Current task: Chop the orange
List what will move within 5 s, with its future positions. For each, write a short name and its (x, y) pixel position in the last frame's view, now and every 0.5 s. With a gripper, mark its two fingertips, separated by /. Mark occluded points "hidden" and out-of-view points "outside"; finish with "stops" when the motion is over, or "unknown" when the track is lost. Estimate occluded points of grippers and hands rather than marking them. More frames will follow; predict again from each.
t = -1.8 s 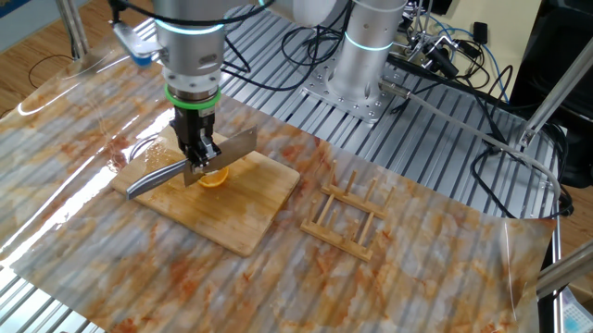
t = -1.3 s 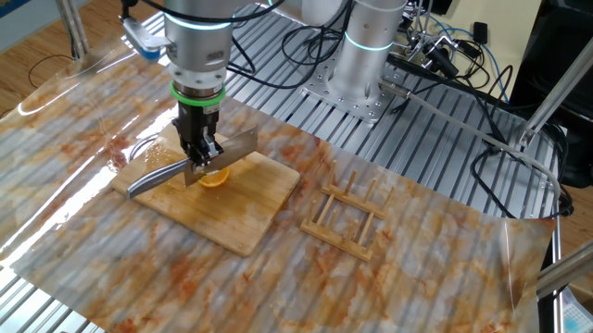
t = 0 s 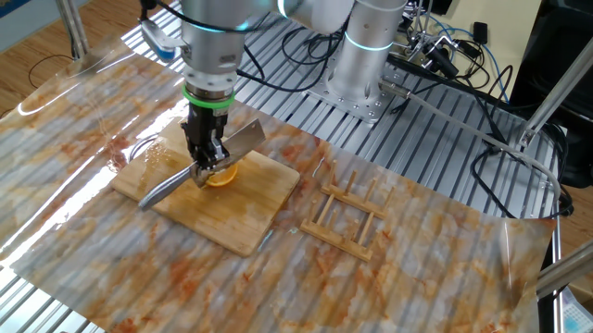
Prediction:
steel cleaver: (209, 164) (211, 160) (212, 155) (213, 155) (214, 153) (218, 149) (224, 146) (231, 146) (233, 151) (234, 158) (234, 160)
gripper: (203, 175)/(203, 175) (206, 166)/(206, 165) (206, 168)/(206, 168) (206, 166)/(206, 166) (205, 165)/(205, 165) (213, 158)/(213, 158) (219, 157)/(218, 157) (226, 154)/(225, 154) (227, 164)/(227, 164) (228, 169)/(228, 168) (233, 167)/(233, 167)

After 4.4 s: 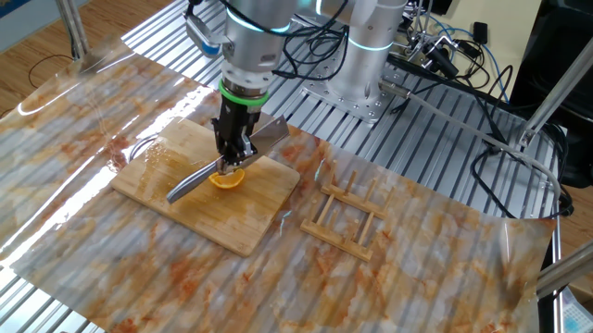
steel cleaver: (233, 158) (234, 159) (234, 161) (235, 162) (235, 163) (234, 165) (226, 172) (218, 179) (210, 185) (202, 192) (194, 199)
orange piece: (227, 176) (226, 177) (226, 178) (225, 179) (225, 180) (224, 181) (224, 183) (223, 185) (223, 187) stops
gripper: (228, 170)/(228, 170) (231, 166)/(231, 166) (233, 170)/(233, 170) (236, 170)/(236, 170) (239, 170)/(239, 170) (222, 177)/(222, 177) (237, 175)/(237, 175) (233, 177)/(233, 177) (225, 182)/(224, 181) (213, 190)/(212, 189) (198, 203)/(198, 202)

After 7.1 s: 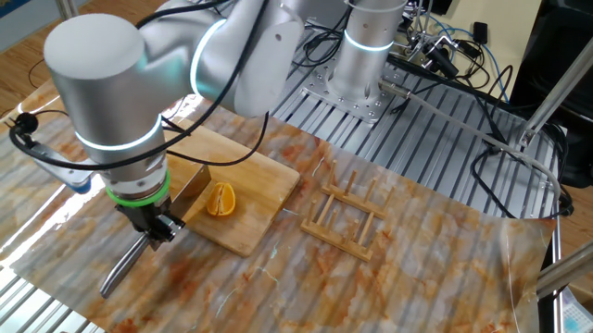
steel cleaver: (161, 228) (166, 221) (186, 201) (212, 174) (217, 169) (217, 167) (214, 168) (214, 175) (218, 185) (223, 194) (227, 200)
gripper: (160, 242)/(160, 242) (159, 243)/(159, 242) (187, 212)/(186, 211) (210, 184)/(210, 183) (211, 182)/(210, 182) (210, 181)/(210, 181) (209, 183)/(208, 183) (212, 191)/(211, 191) (218, 202)/(217, 202) (224, 212)/(223, 211) (227, 216)/(226, 216)

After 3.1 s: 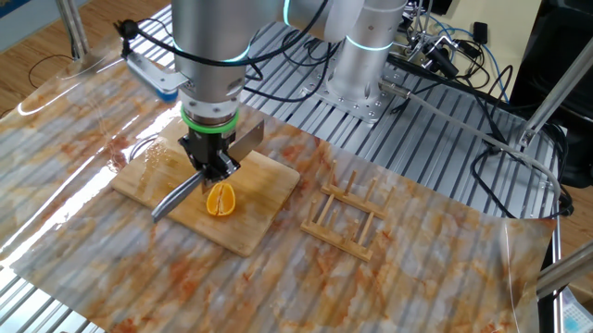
steel cleaver: (214, 168) (215, 177) (219, 187) (224, 196) (228, 201) (220, 204) (217, 201) (215, 198) (208, 194) (202, 191) (200, 190)
gripper: (209, 183)/(208, 183) (212, 191)/(211, 191) (218, 202)/(217, 202) (224, 212)/(223, 211) (227, 216)/(226, 216) (219, 219)/(218, 219) (214, 215)/(214, 215) (213, 213)/(213, 213) (208, 205)/(208, 205) (197, 204)/(197, 204) (198, 205)/(198, 205)

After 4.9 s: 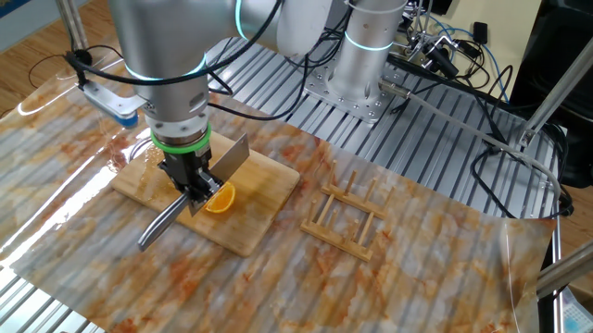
steel cleaver: (199, 190) (201, 191) (205, 192) (209, 193) (213, 191) (216, 189) (220, 186) (217, 188) (207, 195) (198, 202) (189, 208)
orange piece: (219, 197) (219, 197) (221, 197) (225, 196) (229, 195) (231, 194) (232, 193) (230, 193) (228, 193) stops
gripper: (198, 205)/(198, 205) (200, 207)/(199, 207) (203, 207)/(203, 207) (207, 210)/(206, 209) (212, 207)/(211, 206) (214, 205)/(214, 205) (217, 201)/(216, 201) (220, 198)/(219, 198) (215, 202)/(215, 202) (206, 210)/(206, 209) (192, 221)/(192, 221)

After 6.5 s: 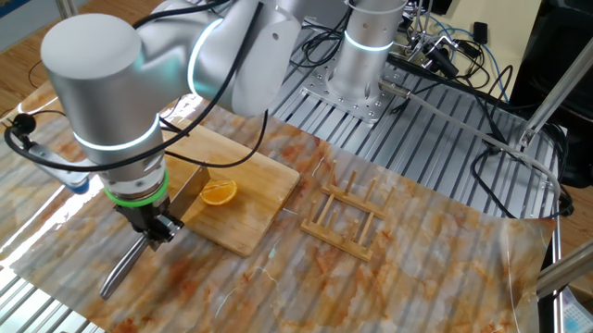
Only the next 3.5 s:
steel cleaver: (160, 228) (159, 229) (186, 209) (213, 186) (222, 180) (228, 179) (239, 172) (237, 172)
orange piece: (219, 192) (219, 192) (238, 191) (244, 191) stops
gripper: (160, 242)/(160, 242) (159, 242)/(159, 242) (197, 214)/(196, 214) (215, 197)/(215, 196) (215, 197)/(215, 196) (222, 195)/(221, 194) (237, 184)/(237, 183) (230, 188)/(229, 187)

